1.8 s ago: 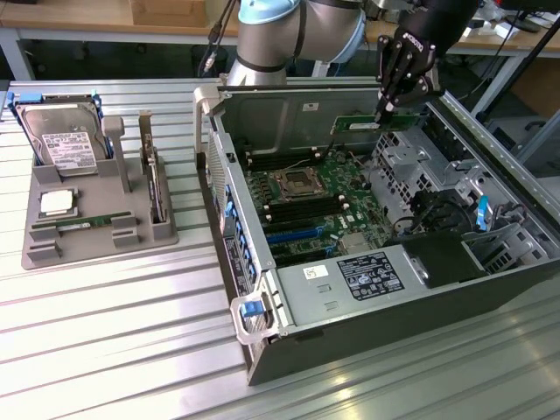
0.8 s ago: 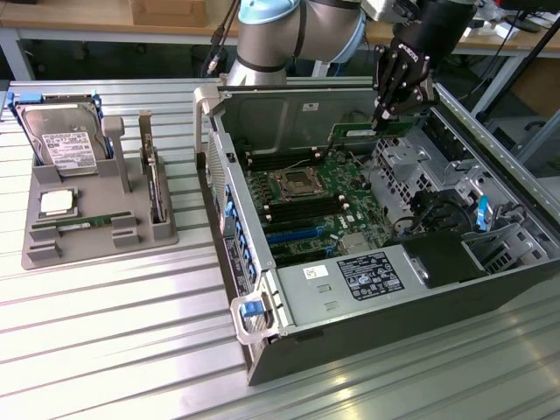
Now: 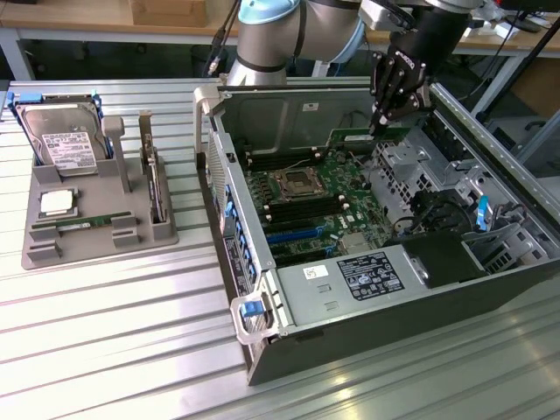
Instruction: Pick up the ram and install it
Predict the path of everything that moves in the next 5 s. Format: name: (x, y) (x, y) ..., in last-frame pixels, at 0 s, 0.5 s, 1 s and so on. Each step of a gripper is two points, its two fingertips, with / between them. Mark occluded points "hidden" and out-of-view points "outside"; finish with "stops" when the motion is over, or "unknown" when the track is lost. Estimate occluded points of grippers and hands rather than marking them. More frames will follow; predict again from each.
green RAM stick: (368, 136) (367, 138) (366, 141) (365, 143) (364, 146) (362, 148) (361, 150) (361, 152) (360, 154) stops
gripper: (374, 131)/(375, 133) (374, 133)/(375, 134) (372, 136)/(373, 137) (371, 138)/(372, 139) (370, 140)/(371, 142) (369, 143)/(370, 145) (368, 146)/(368, 147) (367, 148)/(367, 149) (366, 150)/(366, 151) stops

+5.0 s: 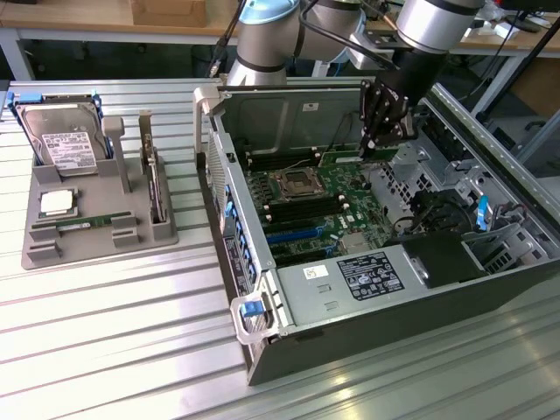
green RAM stick: (358, 157) (357, 159) (357, 161) (356, 162) (355, 164) (354, 165) (353, 167) (352, 168) (351, 170) stops
gripper: (364, 153)/(365, 155) (363, 155)/(364, 157) (362, 157)/(363, 158) (362, 158)/(362, 160) (361, 160)/(362, 161) (360, 162)/(361, 163) (359, 163)/(360, 164) (359, 165)/(359, 166) (358, 166)/(359, 168) (357, 169)/(358, 170) (356, 170)/(357, 172)

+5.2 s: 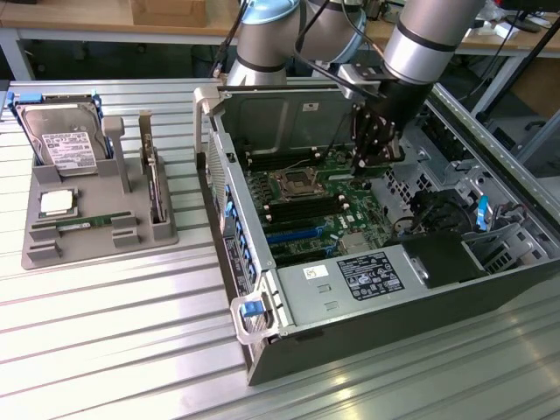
green RAM stick: (349, 175) (349, 177) (348, 178) (347, 180) (346, 181) (345, 183) (344, 185) (344, 186) (343, 188) stops
gripper: (356, 171)/(356, 172) (355, 172)/(356, 174) (354, 174)/(355, 176) (353, 176)/(354, 177) (353, 178)/(353, 179) (352, 179)/(352, 181) (351, 181)/(352, 182) (350, 183)/(351, 184) (349, 185)/(350, 186) stops

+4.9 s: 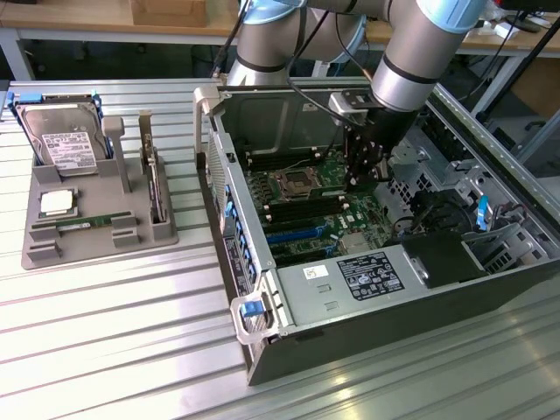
green RAM stick: (342, 192) (341, 193) (340, 195) (339, 196) (334, 197) (329, 199) (324, 200) (320, 201) (316, 201) (312, 202) (308, 202)
gripper: (348, 187)/(349, 188) (347, 189)/(348, 190) (346, 191)/(347, 192) (345, 192)/(345, 193) (338, 194)/(339, 195) (333, 195)/(333, 197) (329, 196)/(329, 198) (323, 197)/(324, 199) (323, 200)/(324, 202) (324, 197)/(325, 198) (314, 198)/(315, 199)

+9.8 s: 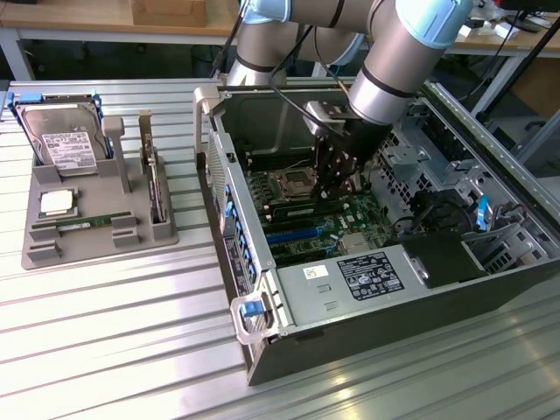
gripper: (316, 202)/(319, 207) (323, 198)/(323, 198) (346, 194)/(346, 194) (365, 191)/(365, 191) (376, 181)/(376, 181) (379, 176)/(379, 176) (376, 176)/(376, 176) (361, 183)/(361, 184) (349, 192)/(349, 192) (345, 196)/(345, 196) (344, 200)/(344, 200)

